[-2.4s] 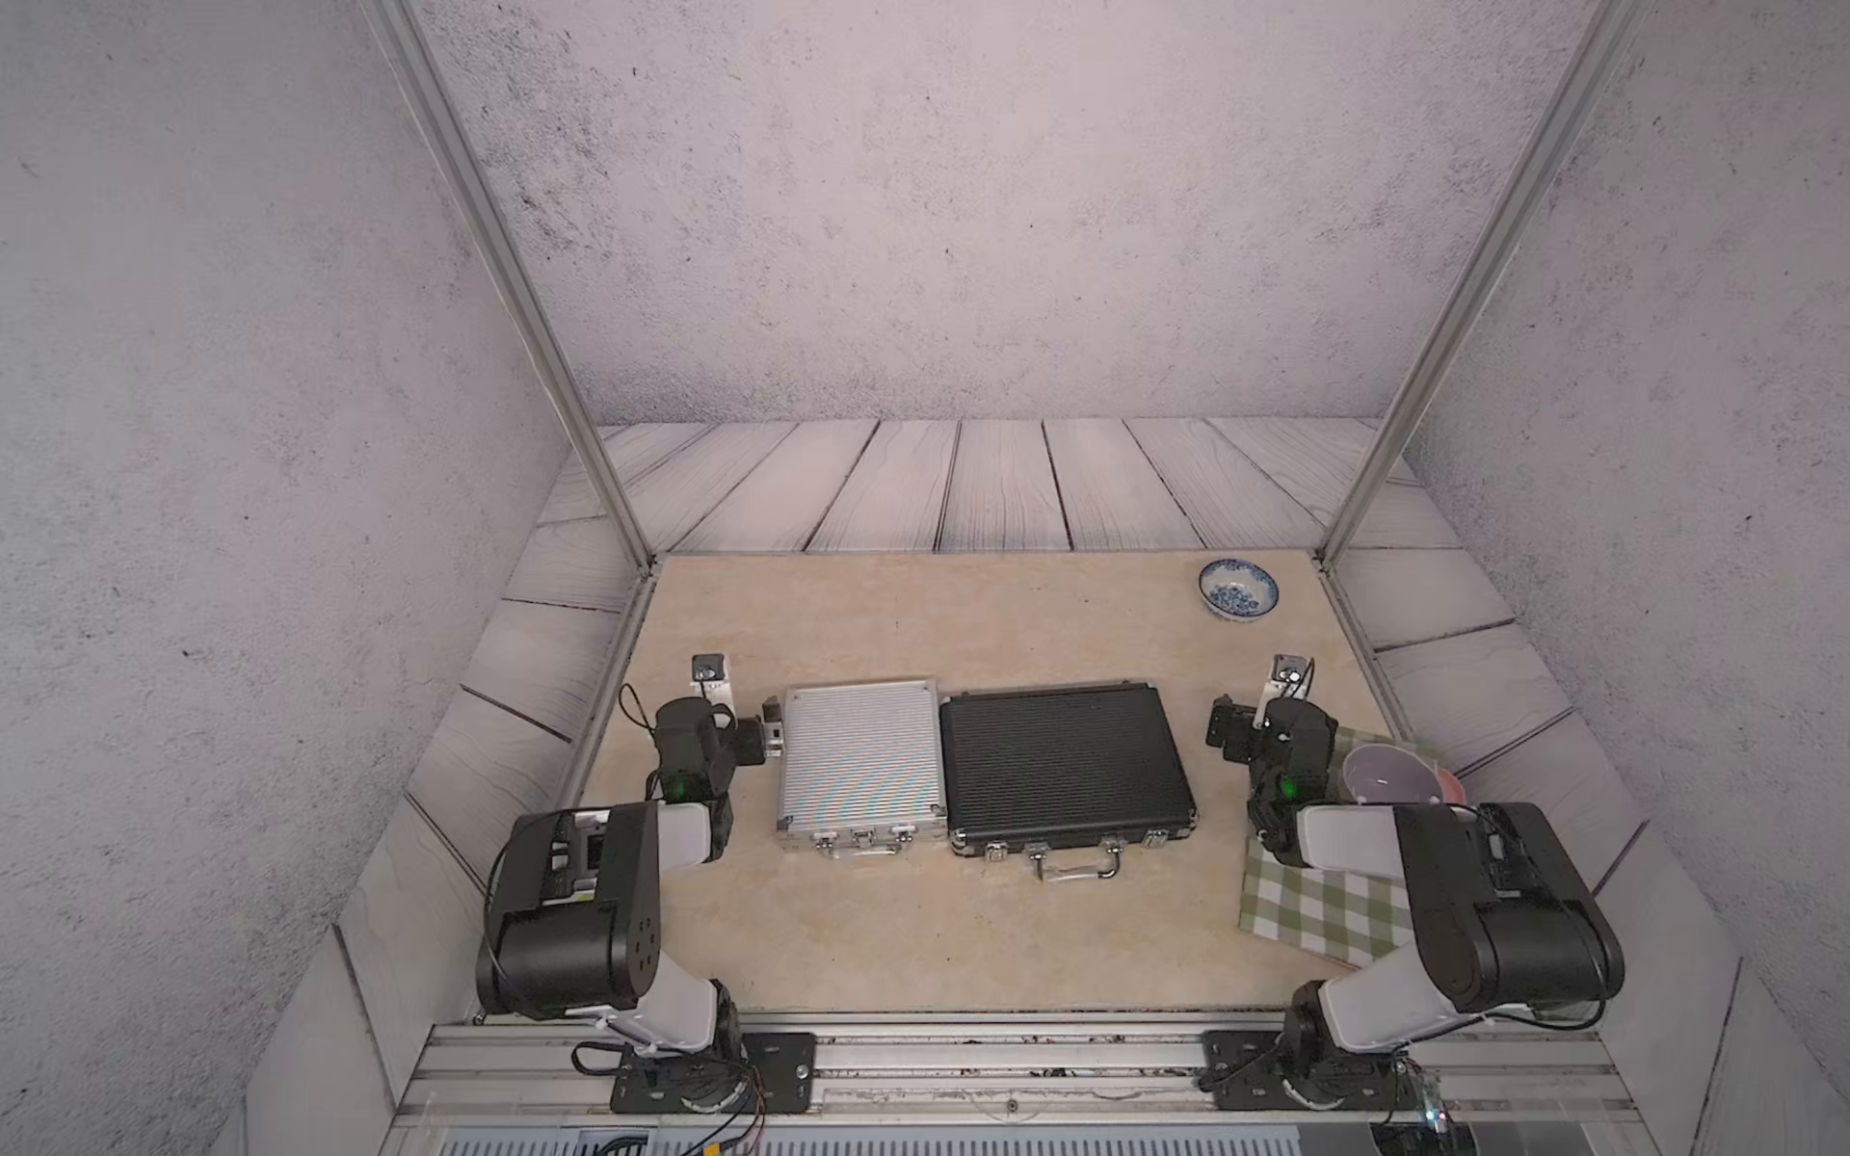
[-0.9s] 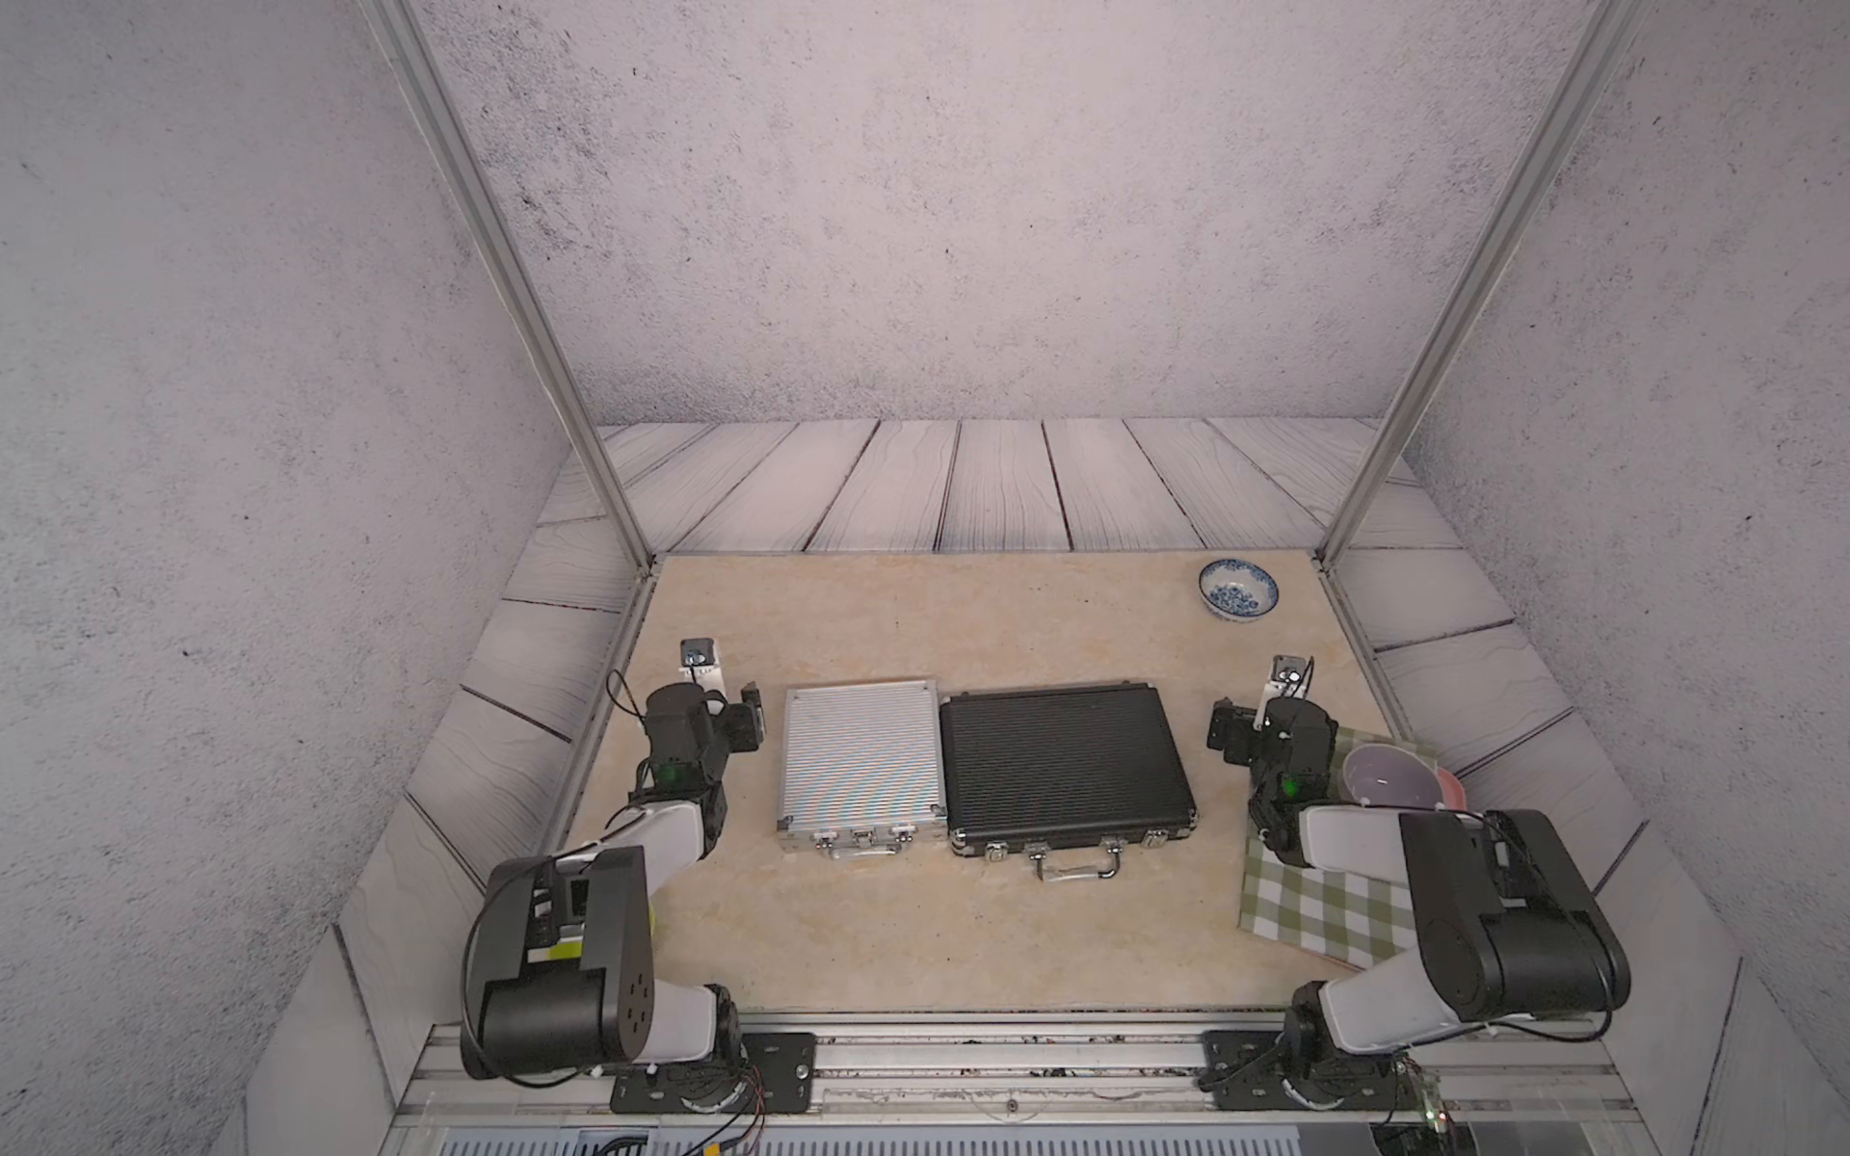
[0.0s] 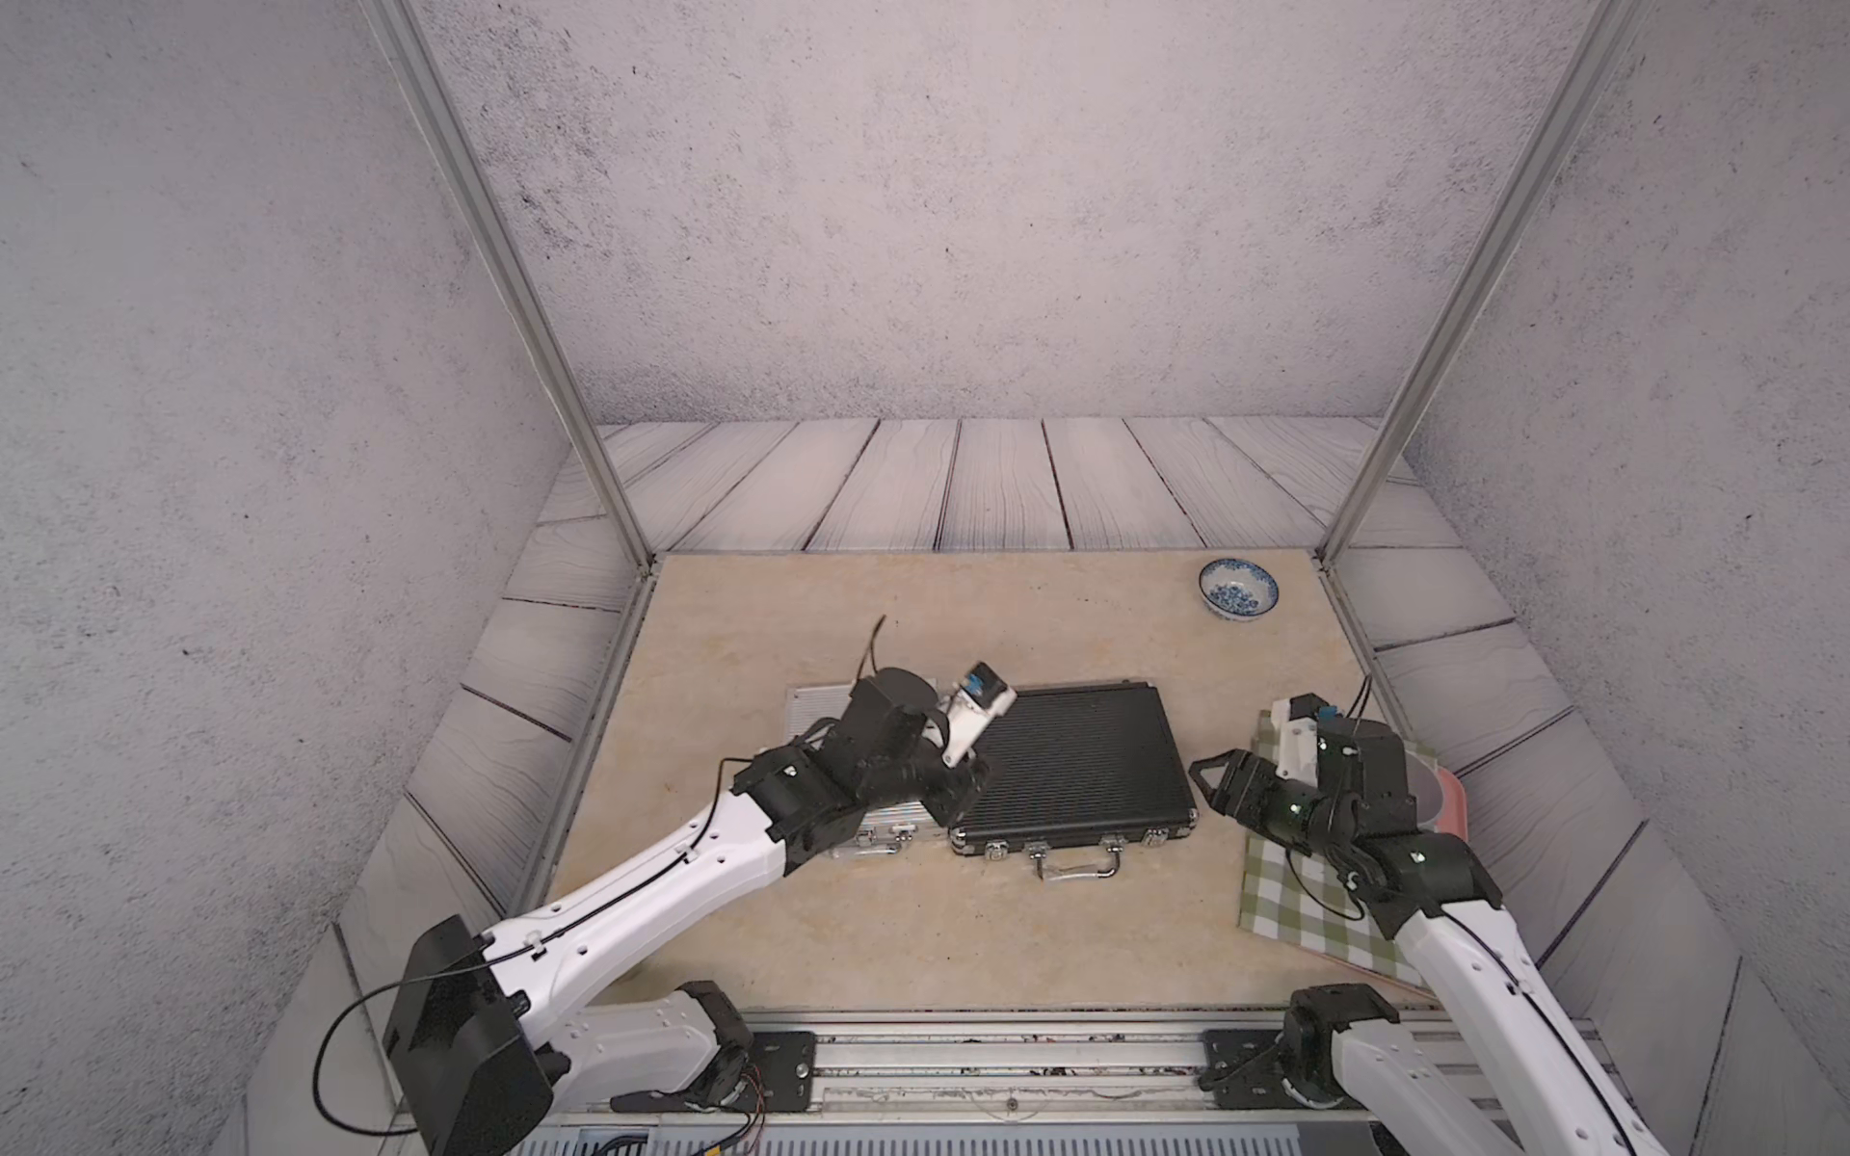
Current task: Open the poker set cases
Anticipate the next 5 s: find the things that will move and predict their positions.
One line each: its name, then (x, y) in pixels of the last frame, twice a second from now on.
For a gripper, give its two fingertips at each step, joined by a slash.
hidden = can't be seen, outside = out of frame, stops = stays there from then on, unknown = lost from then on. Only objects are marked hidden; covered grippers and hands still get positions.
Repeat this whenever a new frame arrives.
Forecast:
robot's left gripper: (972, 736)/(1000, 765) (1024, 857)/(1023, 904) (1023, 857)/(1016, 906) (1018, 851)/(1011, 903) (1017, 845)/(1010, 896) (1027, 791)/(1033, 832) (1005, 794)/(1013, 814) (1006, 795)/(1015, 816) (1015, 794)/(1025, 814) stops
robot's right gripper: (1194, 769)/(1229, 789) (1149, 874)/(1171, 891) (1128, 868)/(1147, 880) (1126, 867)/(1145, 879) (1109, 859)/(1131, 869) (1107, 856)/(1129, 867) (1106, 858)/(1129, 869) (1103, 859)/(1128, 870) (1095, 863)/(1114, 871) (1105, 850)/(1121, 859) (1104, 850)/(1121, 864)

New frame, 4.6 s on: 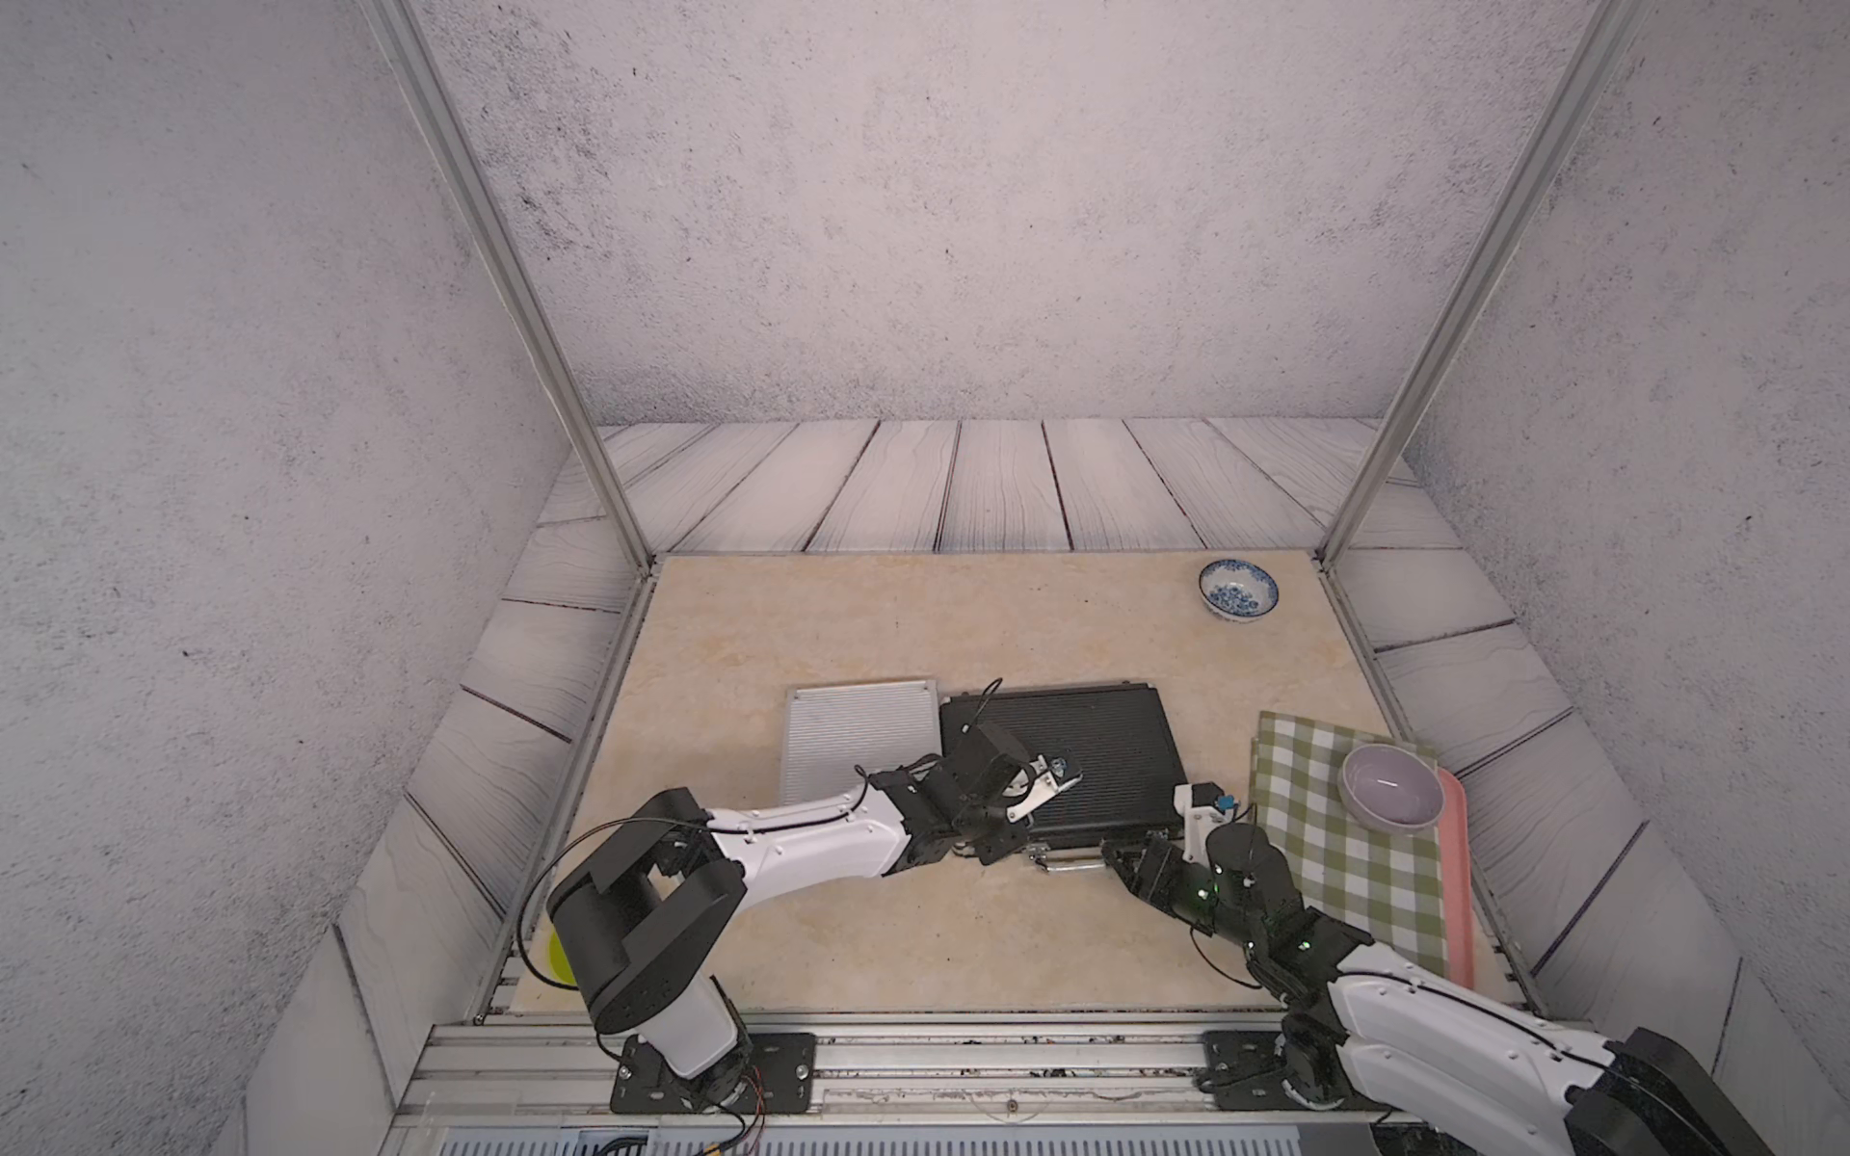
robot's left gripper: (1019, 794)/(1030, 816) (1021, 795)/(1032, 817) (1025, 794)/(1037, 816) (1022, 791)/(1036, 836) (1054, 854)/(1046, 904) (1069, 849)/(1061, 895) (1067, 831)/(1064, 856) (1062, 809)/(1062, 820) (1047, 808)/(1047, 819) (1055, 770)/(1056, 780) (1059, 766)/(1060, 777)
robot's right gripper: (1106, 847)/(1122, 857) (1103, 850)/(1120, 864) (1098, 852)/(1110, 863) (1107, 854)/(1113, 860) (1126, 842)/(1129, 849) (1123, 845)/(1127, 852) (1117, 823)/(1120, 830) (1124, 791)/(1142, 808) (1174, 740)/(1221, 726) (1190, 775)/(1219, 725) (1191, 799)/(1203, 747)

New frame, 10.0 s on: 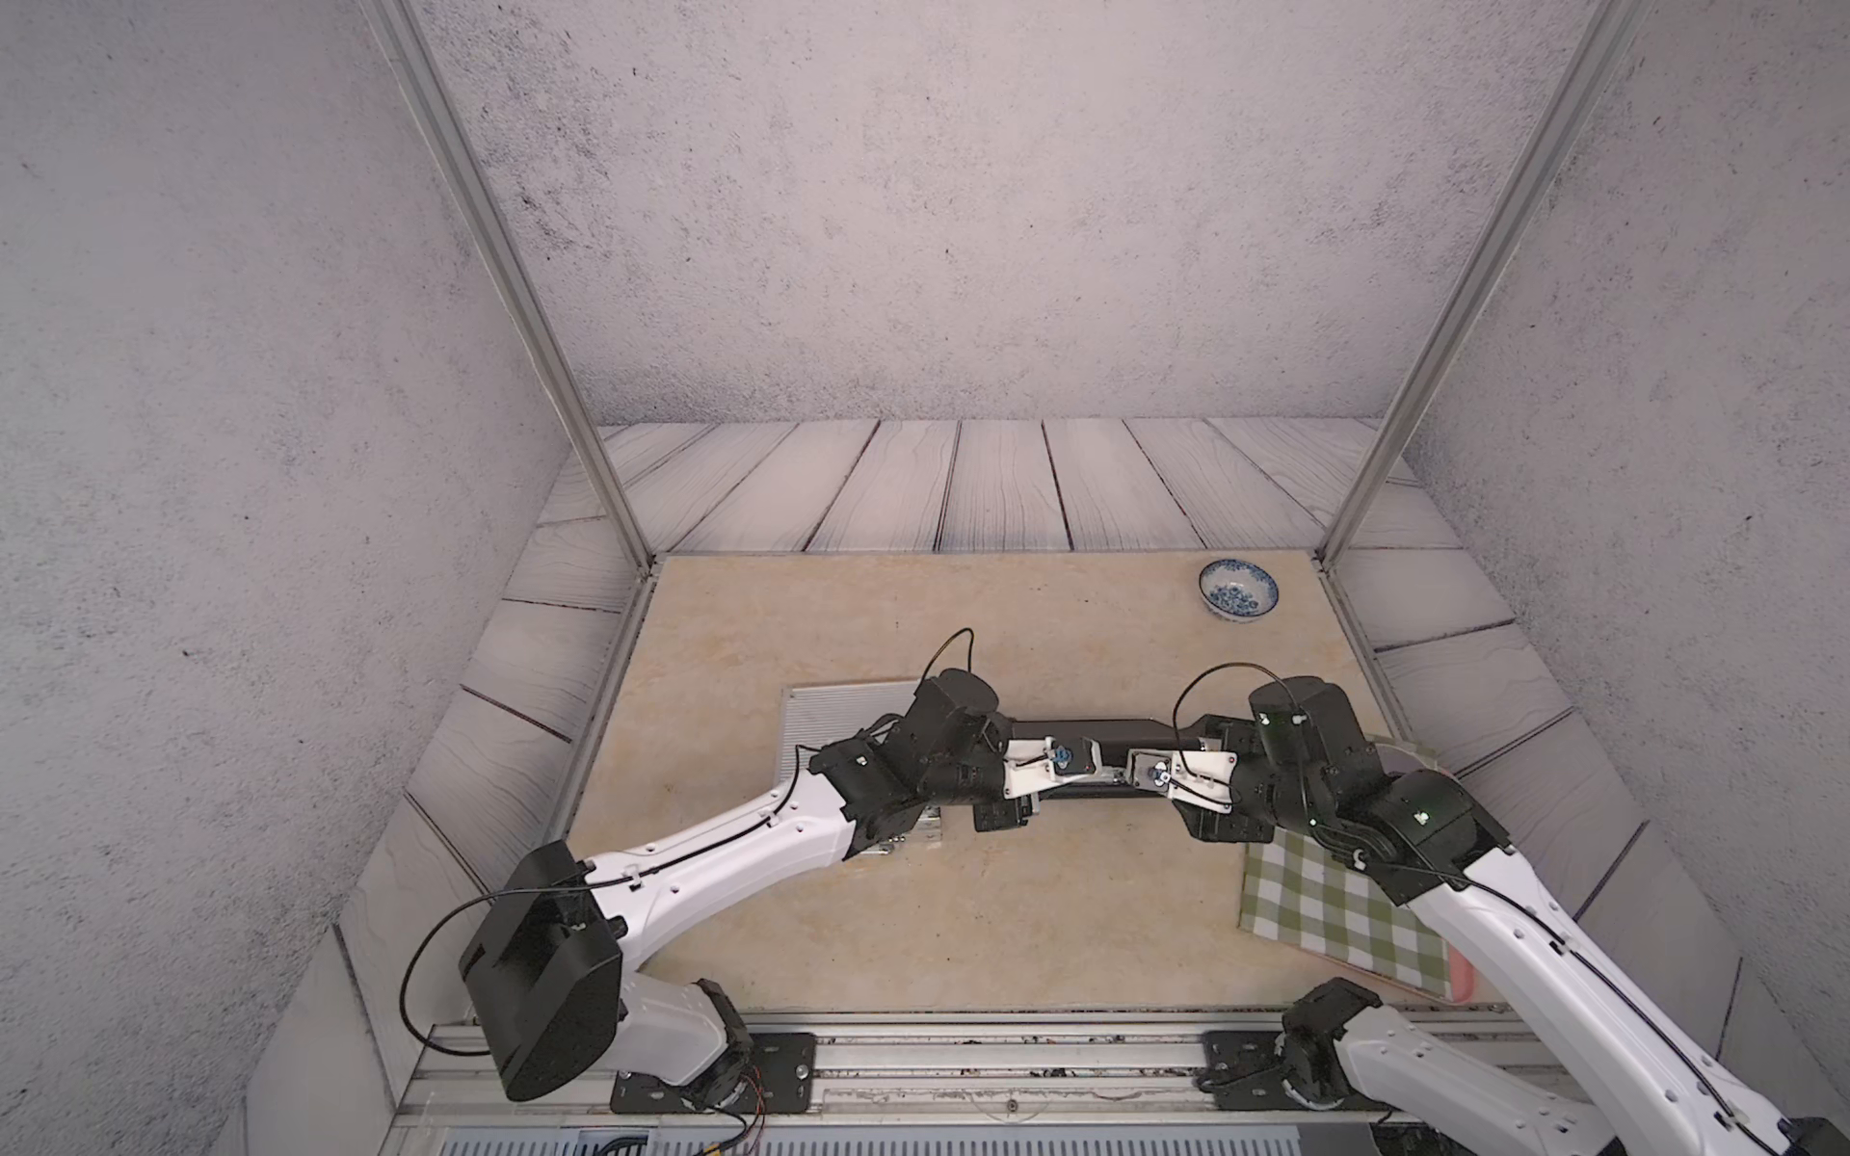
robot's right gripper: (1176, 799)/(1184, 734) (1171, 784)/(1172, 730) (1172, 794)/(1170, 742) (1169, 790)/(1168, 738) (1168, 790)/(1166, 740) (1168, 784)/(1167, 738) (1166, 790)/(1164, 740) (1168, 794)/(1165, 746) (1174, 818)/(1172, 770) (1166, 805)/(1165, 750) (1166, 799)/(1166, 749)

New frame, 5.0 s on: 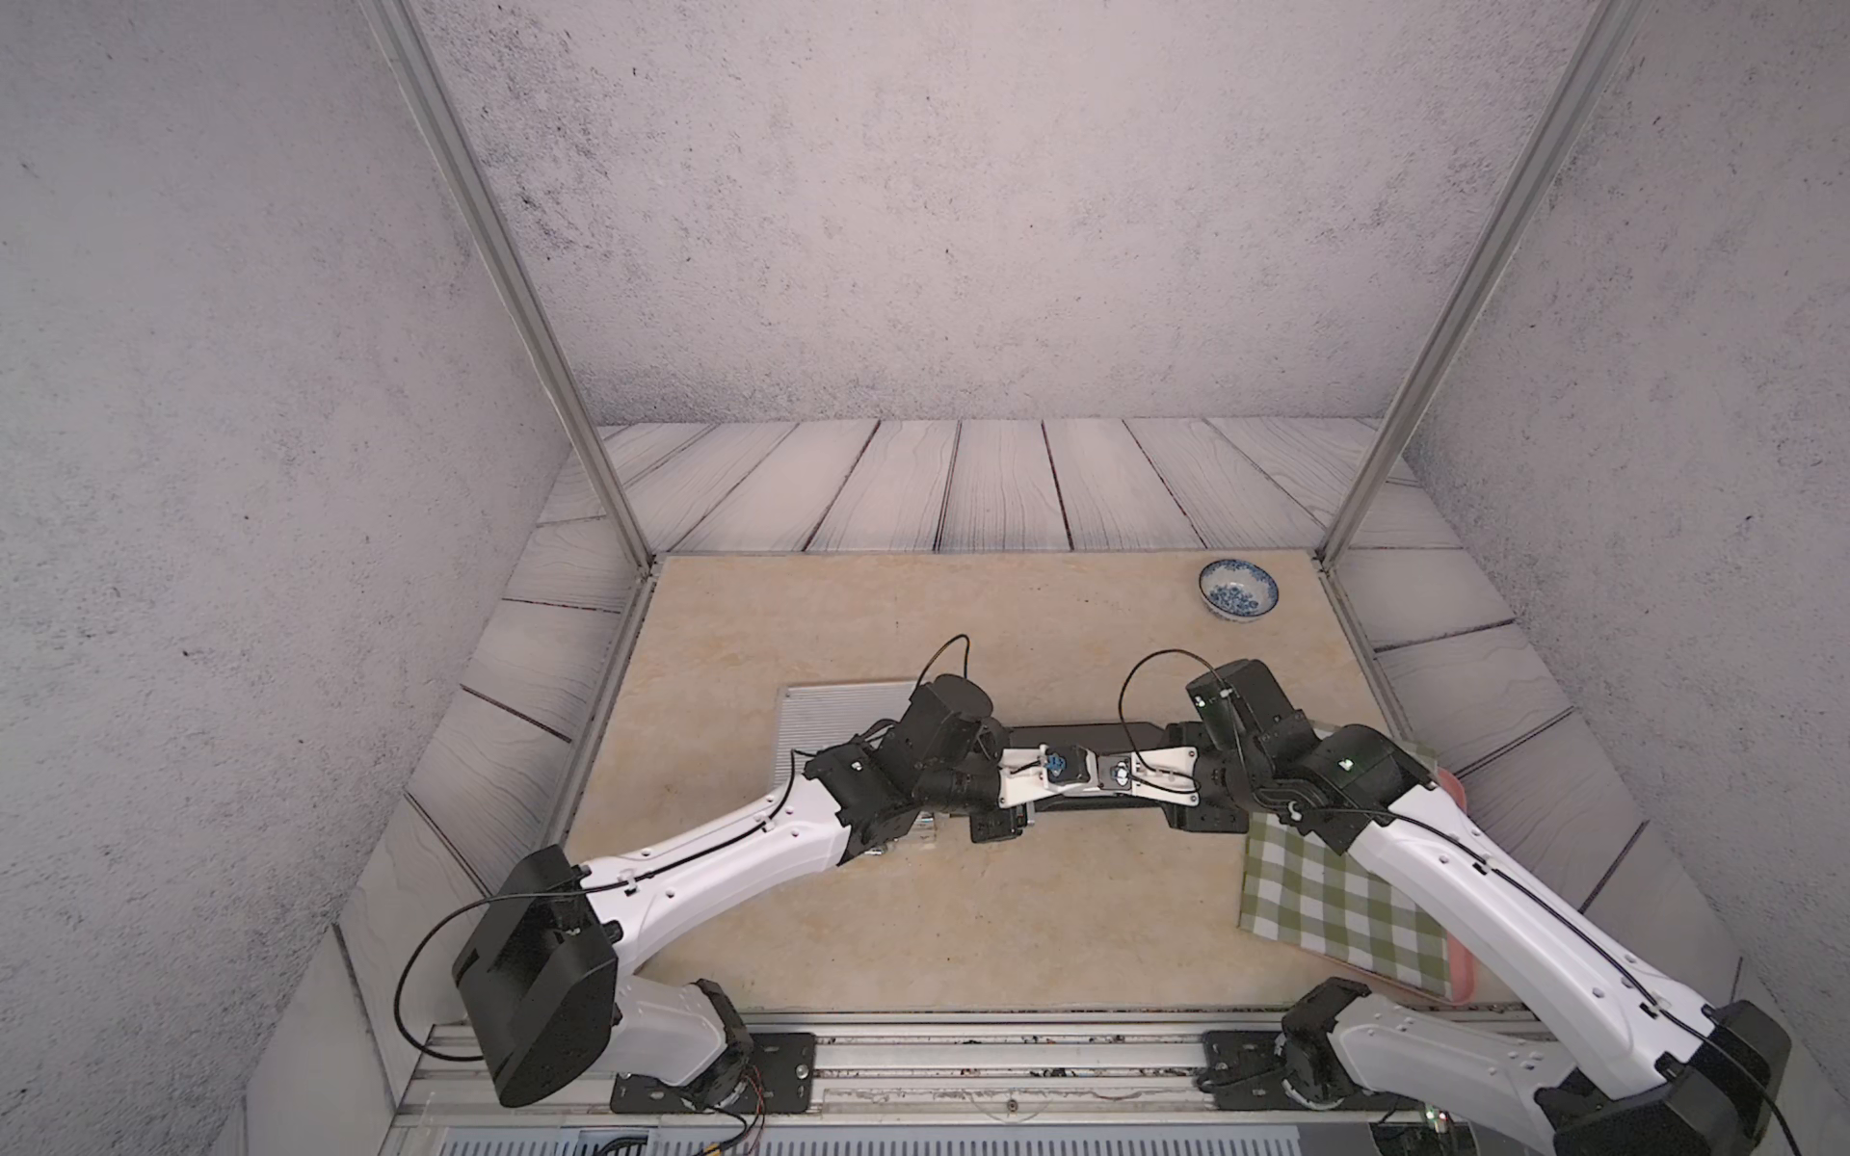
black poker case: (1081, 766) (1078, 766) (1078, 768) (1078, 778) (1077, 798) (1076, 817) stops

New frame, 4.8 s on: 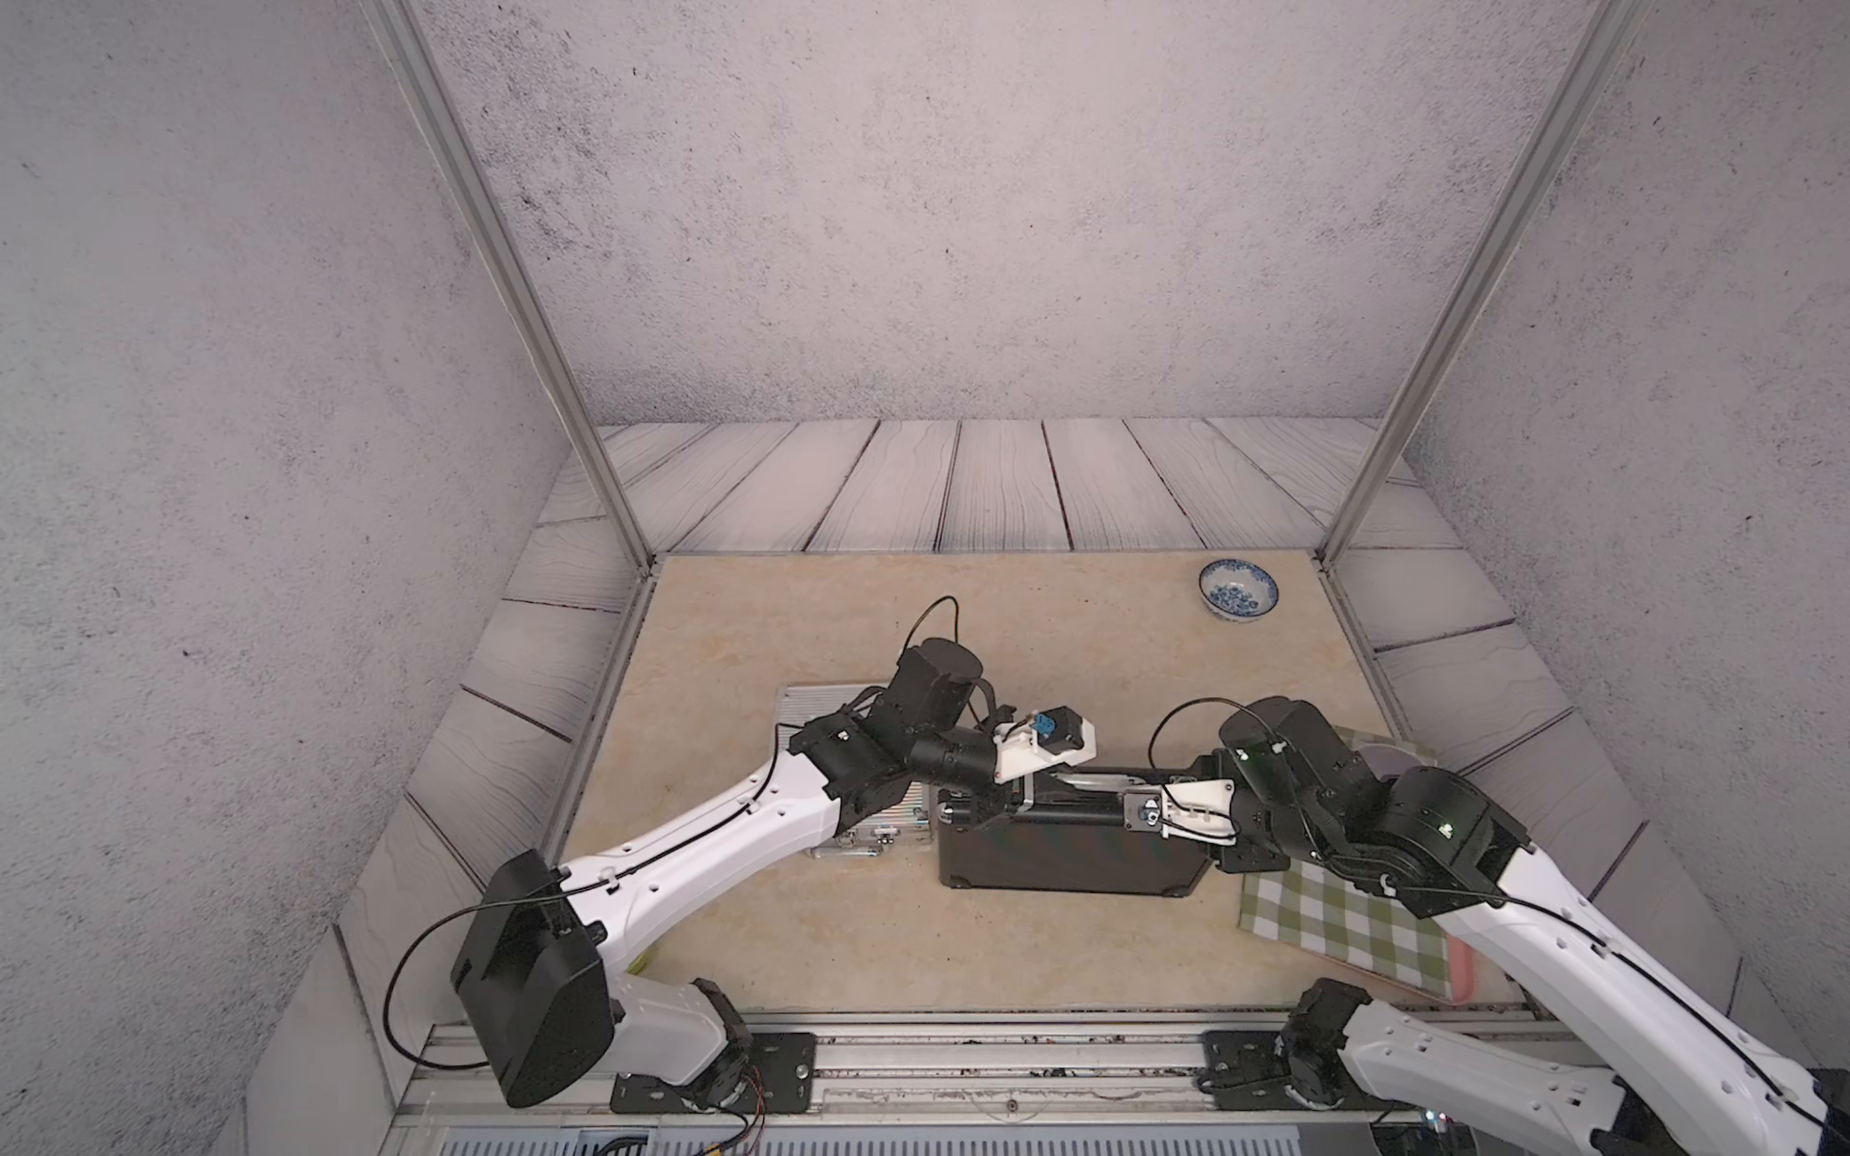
black poker case: (1078, 829) (1078, 827) (1072, 818) (1072, 818) (1096, 853) (1096, 853) (1097, 853) (1098, 853) (1104, 870) (1111, 859) (1090, 812)
robot's left gripper: (1078, 779)/(1079, 790) (1077, 781)/(1078, 793) (1075, 781)/(1075, 793) (1073, 788)/(1073, 800) (1088, 802)/(1087, 813) (1088, 805)/(1088, 816) (1087, 821)/(1086, 833) (1091, 808)/(1091, 821) (1084, 830)/(1083, 842) (1089, 832)/(1088, 844) (1022, 729)/(1027, 799)
robot's right gripper: (1193, 814)/(1193, 771) (1195, 804)/(1195, 762) (1186, 789)/(1184, 751) (1179, 744)/(1182, 708) (1169, 740)/(1189, 683) (1156, 866)/(1158, 796) (1142, 876)/(1144, 808) (1140, 861)/(1149, 796) (1135, 882)/(1141, 814) (1142, 889)/(1147, 826) (1158, 833)/(1171, 776)

